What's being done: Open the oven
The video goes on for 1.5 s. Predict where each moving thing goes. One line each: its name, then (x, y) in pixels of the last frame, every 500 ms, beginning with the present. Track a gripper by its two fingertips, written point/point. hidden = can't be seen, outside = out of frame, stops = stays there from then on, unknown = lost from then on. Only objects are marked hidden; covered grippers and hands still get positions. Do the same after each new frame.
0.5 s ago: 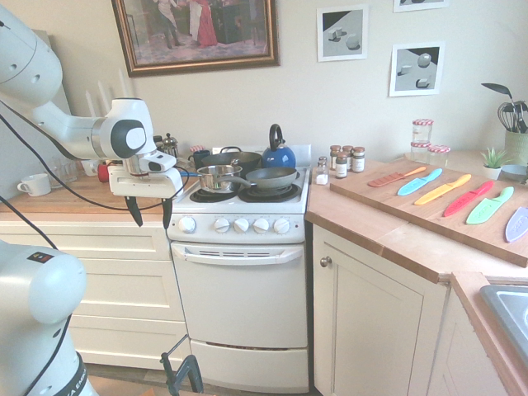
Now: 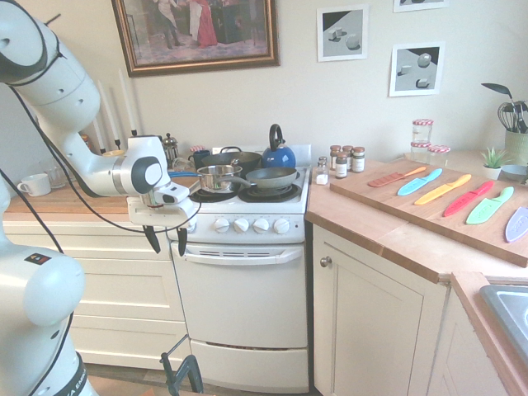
robot gripper: (158, 252)/(182, 256) (199, 260)/(219, 263) (204, 254)/(225, 256) (210, 260)/(235, 261)

